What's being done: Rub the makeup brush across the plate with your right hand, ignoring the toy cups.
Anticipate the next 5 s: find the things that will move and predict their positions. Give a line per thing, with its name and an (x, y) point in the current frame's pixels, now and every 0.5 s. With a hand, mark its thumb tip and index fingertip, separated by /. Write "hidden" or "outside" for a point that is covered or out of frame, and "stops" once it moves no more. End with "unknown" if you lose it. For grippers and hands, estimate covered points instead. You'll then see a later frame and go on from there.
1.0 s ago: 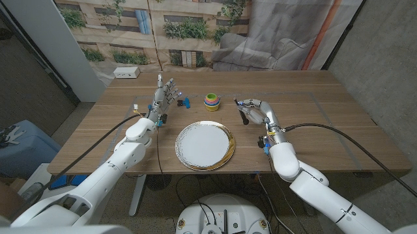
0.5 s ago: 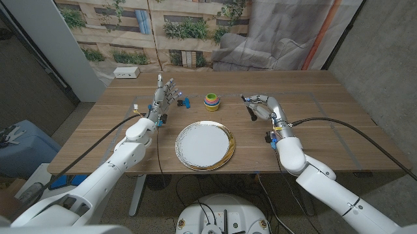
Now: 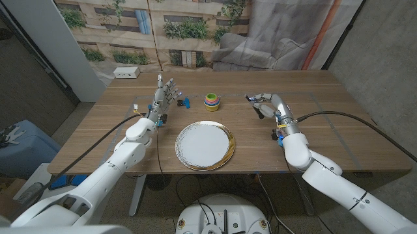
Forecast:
black makeup brush: (255, 108) (260, 108) (264, 110) (265, 114) (264, 117) (262, 120) stops
right robot hand: (251, 104)/(250, 99) (255, 105)/(253, 101) (259, 109)/(256, 105) (259, 113)/(256, 111) (256, 117)/(254, 115) (254, 120)/(253, 118) (252, 122)/(252, 117) (249, 123)/(250, 113) (246, 122)/(249, 109) (244, 119)/(248, 105) (244, 110)/(252, 98)

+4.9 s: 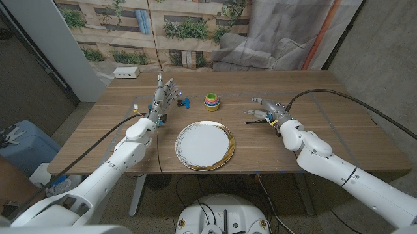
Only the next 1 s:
right robot hand: (244, 112)/(251, 99) (248, 101)/(256, 91) (256, 92)/(264, 87)

